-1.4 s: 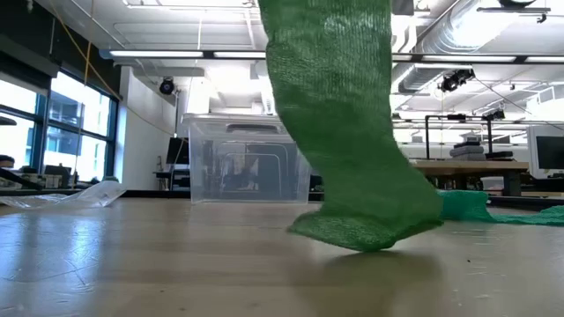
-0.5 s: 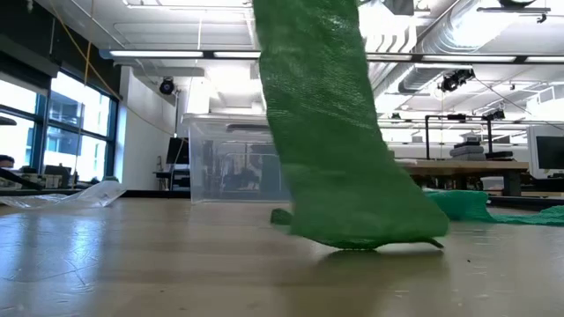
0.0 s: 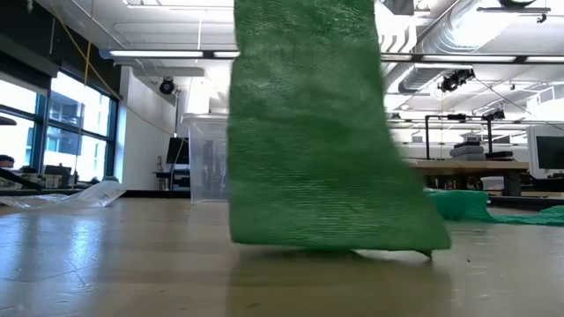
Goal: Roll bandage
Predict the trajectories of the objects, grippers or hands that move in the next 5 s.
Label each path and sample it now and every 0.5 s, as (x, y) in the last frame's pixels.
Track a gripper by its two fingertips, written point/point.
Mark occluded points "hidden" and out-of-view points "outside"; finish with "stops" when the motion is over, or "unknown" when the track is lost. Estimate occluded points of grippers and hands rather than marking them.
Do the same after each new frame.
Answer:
green gauze bandage: (319, 123) (355, 113) (391, 103) (426, 92) (386, 105) (332, 130) (269, 163) (143, 210) (93, 229) (115, 232) (213, 244)
robot's left gripper: outside outside outside outside outside outside outside outside (13, 63)/(13, 63) (26, 118)/(26, 118) (42, 130)/(42, 130)
robot's right gripper: outside outside outside outside outside outside outside (379, 9)/(376, 16) outside/(341, 22) (224, 258)/(223, 257) (516, 290)/(513, 289)

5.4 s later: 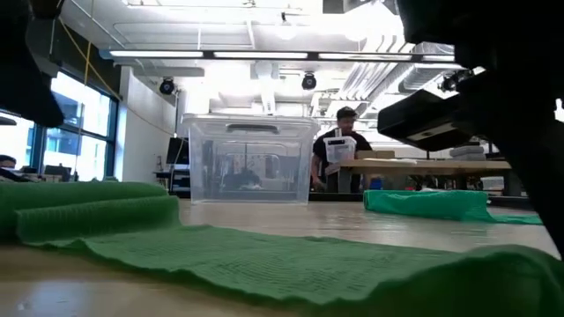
green gauze bandage: (238, 249) (242, 248) (271, 242) (290, 241) (287, 240) (282, 240) (282, 245) (283, 245) (284, 245) (300, 246) (316, 247)
robot's left gripper: (57, 120)/(57, 120) (95, 187)/(103, 181) (91, 206)/(104, 201) (112, 185)/(124, 179) (159, 158)/(169, 154) (165, 156)/(173, 153) (119, 160)/(135, 155) (32, 123)/(52, 90) (71, 209)/(98, 187) (47, 218)/(66, 205) (156, 217)/(172, 218)
robot's right gripper: outside outside outside outside outside outside outside (367, 75)/(346, 108) (261, 155)/(266, 180) (221, 162)/(229, 191) (234, 160)/(240, 194)

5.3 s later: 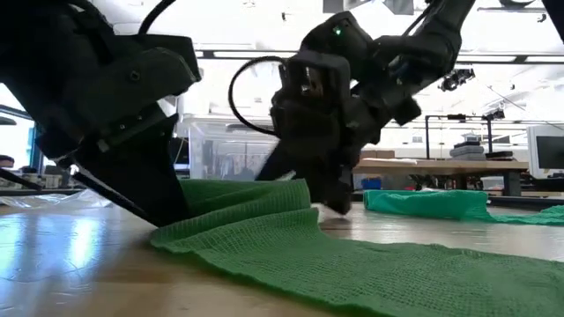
green gauze bandage: (326, 248) (326, 248) (326, 248) (329, 248) (334, 247) (338, 247) (345, 242) (335, 247) (335, 247) (335, 247) (326, 245)
robot's left gripper: (154, 230)/(167, 235) (99, 190)/(105, 190) (161, 206)/(167, 206) (223, 191)/(223, 191) (223, 191)/(223, 191) (223, 197)/(223, 197) (227, 161)/(227, 161) (179, 157)/(179, 157) (216, 186)/(217, 185) (235, 166)/(238, 164) (220, 226)/(234, 219)
robot's right gripper: (261, 181)/(268, 206) (302, 211)/(306, 226) (318, 227)/(320, 230) (308, 206)/(314, 199) (414, 229)/(397, 230) (333, 219)/(333, 219) (307, 170)/(307, 170) (317, 184)/(317, 184) (324, 179)/(324, 179) (371, 122)/(371, 122) (385, 118)/(385, 118)

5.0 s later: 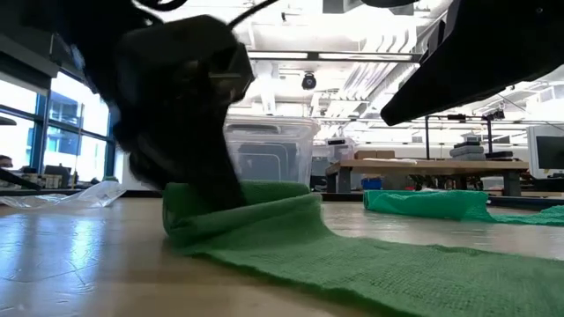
green gauze bandage: (326, 245) (322, 228) (329, 213) (338, 207) (329, 224) (322, 237) (324, 238) stops
robot's left gripper: (220, 226)/(234, 219) (210, 179)/(214, 176) (202, 131)/(206, 131) (195, 125)/(200, 127) (199, 156)/(201, 161) (206, 194)/(211, 202) (194, 170)/(199, 179) (181, 196)/(190, 190) (180, 181)/(184, 179) (180, 179)/(181, 176) (178, 196)/(177, 199)
robot's right gripper: (385, 118)/(385, 118) (394, 118)/(394, 118) (390, 260)/(390, 260) (390, 256)/(390, 256) (368, 131)/(368, 131) (307, 149)/(307, 149) (265, 131)/(266, 135) (240, 161)/(242, 167) (254, 177)/(256, 182) (242, 164)/(244, 170) (287, 177)/(285, 181)

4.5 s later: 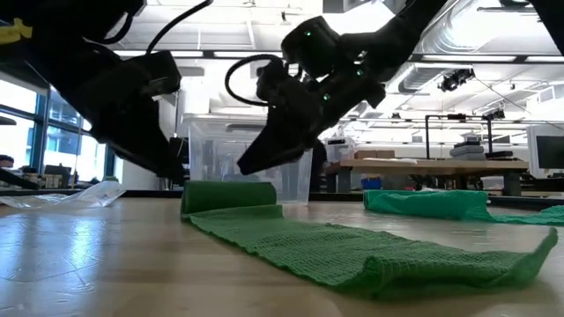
green gauze bandage: (328, 239) (328, 239) (328, 239) (330, 239) (342, 240) (345, 240) (344, 234) (314, 226) (286, 219) (281, 216) (268, 207)
robot's left gripper: (180, 179)/(181, 176) (178, 196)/(177, 199) (175, 212)/(176, 214) (176, 208)/(181, 208) (200, 207)/(205, 206) (221, 204)/(225, 203) (236, 186)/(239, 185) (207, 192)/(208, 192) (178, 196)/(178, 196) (160, 180)/(160, 180) (133, 166)/(133, 166)
robot's right gripper: (242, 164)/(244, 170) (287, 177)/(285, 181) (293, 195)/(292, 196) (294, 198)/(293, 199) (291, 196)/(290, 197) (289, 192)/(287, 195) (286, 192)/(285, 194) (305, 201)/(303, 201) (249, 186)/(249, 186) (255, 265)/(255, 265) (286, 287)/(286, 287)

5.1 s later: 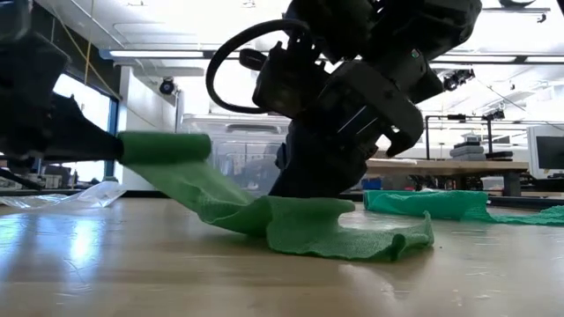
green gauze bandage: (264, 204) (306, 207) (348, 210) (339, 214) (316, 207) (242, 172) (229, 180) (231, 172) (255, 172) (256, 173) (252, 174)
robot's left gripper: (128, 152)/(128, 152) (123, 142)/(123, 142) (130, 134)/(130, 134) (181, 126)/(181, 126) (184, 130)/(184, 130) (184, 132)/(184, 132) (184, 128)/(184, 127) (187, 101)/(187, 101) (191, 100)/(191, 100) (191, 117)/(191, 117) (190, 120)/(190, 120)
robot's right gripper: (292, 291)/(292, 291) outside outside (305, 261)/(305, 261) (285, 166)/(285, 166) (338, 173)/(338, 173) (289, 209)/(286, 207) (315, 233)/(314, 233) (413, 186)/(413, 186) (293, 162)/(292, 166) (335, 181)/(319, 175)

